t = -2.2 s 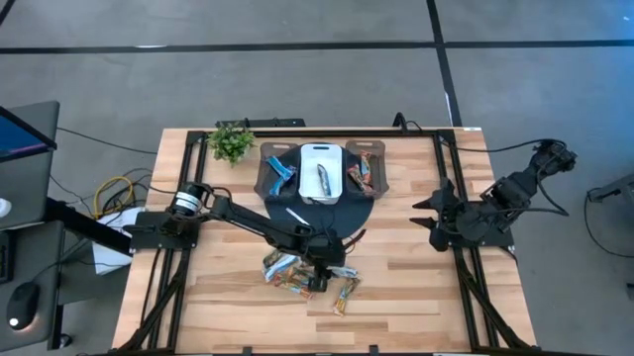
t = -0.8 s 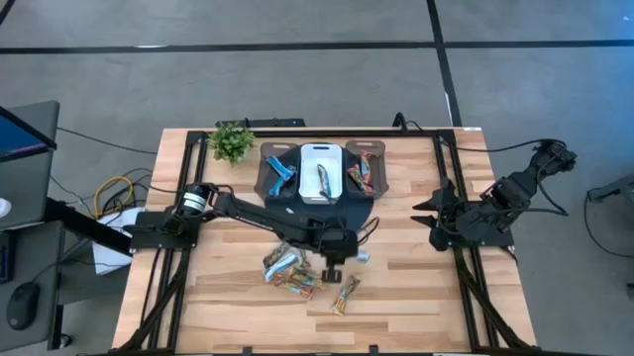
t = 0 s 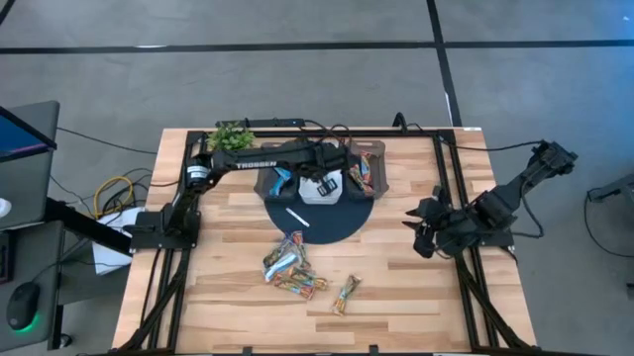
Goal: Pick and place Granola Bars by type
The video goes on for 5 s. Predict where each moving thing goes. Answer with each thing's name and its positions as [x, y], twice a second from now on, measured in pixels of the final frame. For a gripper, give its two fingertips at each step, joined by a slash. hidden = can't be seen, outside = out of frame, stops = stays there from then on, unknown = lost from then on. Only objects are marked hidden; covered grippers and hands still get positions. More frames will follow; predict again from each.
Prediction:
yellow and blue granola bar: [346, 295] [346, 295] [346, 295] [346, 295] [346, 294] [347, 291] [348, 287] [352, 286] [352, 276] [346, 249] [334, 205]
robot's left gripper: [315, 165]/[317, 168] [313, 168]/[317, 176] [310, 175]/[312, 185] [278, 171]/[281, 181] [275, 182]/[277, 192] [267, 188]/[270, 198] [264, 185]/[266, 195] [263, 188]/[266, 198] [264, 186]/[267, 196] stops
robot's right gripper: [403, 222]/[406, 215] [394, 231]/[396, 223] [370, 255]/[369, 246] [358, 287]/[352, 278] [352, 301]/[343, 287] [350, 293]/[347, 285] [346, 284]/[345, 281] [352, 292]/[348, 280] [351, 284]/[351, 283] [343, 262]/[343, 261] [332, 202]/[332, 201]

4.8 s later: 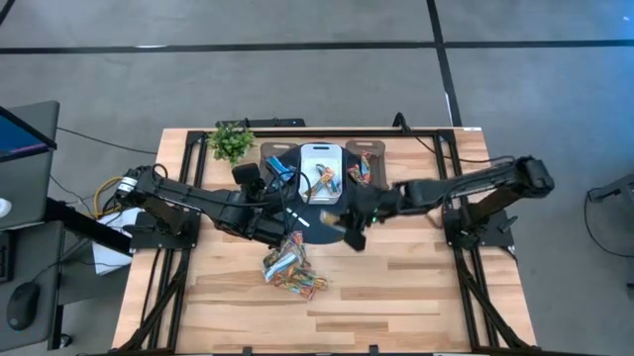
yellow and blue granola bar: [338, 222] [329, 178] [322, 167] [321, 160] [313, 168] [308, 172] stops
robot's left gripper: [264, 183]/[267, 192] [264, 182]/[268, 191] [264, 182]/[268, 191] [264, 181]/[268, 190] [265, 181]/[269, 191] [282, 206]/[284, 216] [290, 230]/[292, 239] [288, 239]/[291, 247] [280, 238]/[284, 246] [280, 246]/[283, 253] [279, 246]/[281, 252]
robot's right gripper: [334, 224]/[335, 222] [324, 178]/[325, 177] [319, 168]/[320, 167] [318, 161]/[324, 158] [319, 165]/[324, 157] [349, 197]/[352, 187] [379, 208]/[381, 199] [393, 214]/[395, 206] stops

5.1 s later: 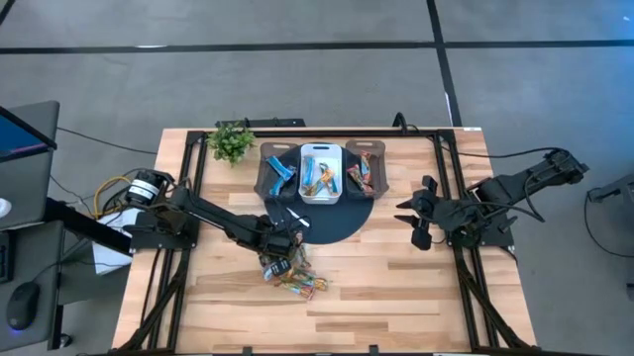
dark blue granola bar: [274, 251] [279, 249] [283, 229] [280, 182] [280, 170] [281, 167] stops
robot's left gripper: [279, 247]/[281, 251] [284, 247]/[284, 248] [288, 229]/[288, 230] [278, 166]/[279, 166] [280, 164]/[282, 166] [280, 166]/[288, 172] [276, 185]/[279, 195] [240, 190]/[243, 202] [229, 199]/[231, 209] stops
robot's right gripper: [395, 216]/[397, 208] [395, 216]/[397, 208] [395, 215]/[397, 207] [395, 212]/[397, 204] [395, 213]/[397, 205] [392, 213]/[394, 205] [359, 212]/[361, 204] [310, 236]/[312, 229] [299, 245]/[303, 240] [296, 252]/[302, 247] [298, 248]/[309, 242]

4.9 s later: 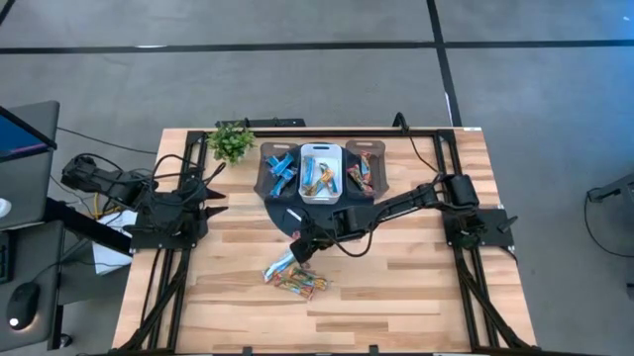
red granola bar: [301, 249] [301, 249] [301, 249] [301, 249] [301, 249] [301, 249] [298, 252] [297, 252] [295, 255] [295, 238] [345, 184]
light blue and silver granola bar: [280, 265] [280, 265] [280, 265] [280, 265] [280, 265] [280, 265] [270, 270] [263, 273] stops
robot's right gripper: [299, 249]/[309, 242] [299, 252]/[310, 246] [300, 252]/[311, 245] [300, 251]/[310, 245] [299, 251]/[308, 245] [300, 251]/[308, 246] [298, 261]/[306, 256] [301, 260]/[305, 257] [300, 261]/[302, 259] [298, 248]/[300, 246] [350, 192]/[352, 191]

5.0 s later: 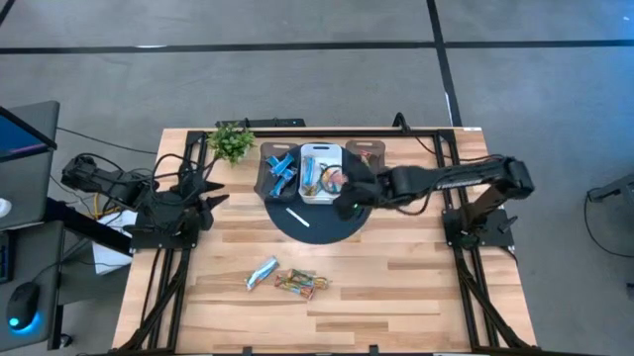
red granola bar: [345, 184] [365, 172] stops
robot's left gripper: [225, 187]/[230, 195] [230, 183]/[235, 191] [236, 188]/[242, 196] [241, 191]/[247, 199] [244, 215]/[248, 223] [253, 231]/[256, 240] [259, 257]/[261, 266] [263, 262]/[265, 271] [264, 263]/[267, 272] [263, 268]/[266, 277] [264, 269]/[266, 274]
robot's right gripper: [350, 192]/[352, 191] [375, 167]/[377, 165] [374, 172]/[377, 170] [371, 169]/[378, 164] [359, 169]/[369, 158] [350, 186]/[356, 171] [341, 208]/[343, 190] [365, 201]/[367, 186] [379, 207]/[381, 193] stops

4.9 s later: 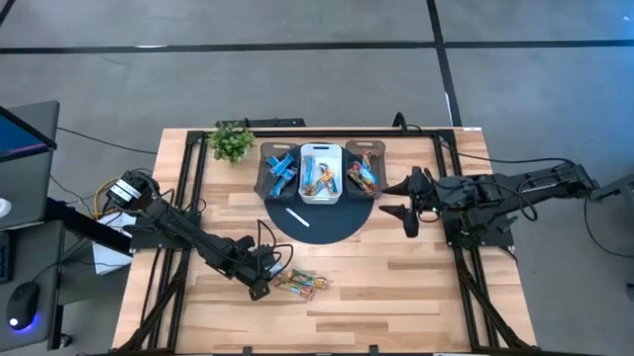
light blue and silver granola bar: [266, 275] [275, 263] [287, 232] [308, 177] [314, 166] [324, 169] stops
robot's left gripper: [264, 268]/[266, 275] [269, 269]/[270, 272] [293, 229]/[295, 232] [313, 170]/[316, 171] [317, 164]/[319, 165] [316, 165]/[322, 168] [321, 176]/[325, 182] [289, 218]/[289, 227] [272, 244]/[272, 255] [269, 237]/[271, 248] [252, 240]/[252, 251]
robot's right gripper: [379, 207]/[382, 193] [374, 207]/[377, 193] [363, 213]/[366, 199] [363, 212]/[366, 197] [362, 212]/[366, 198] [361, 209]/[366, 196] [351, 228]/[355, 215] [340, 235]/[344, 223] [341, 228]/[346, 216] [341, 260]/[341, 246] [316, 276]/[317, 262]

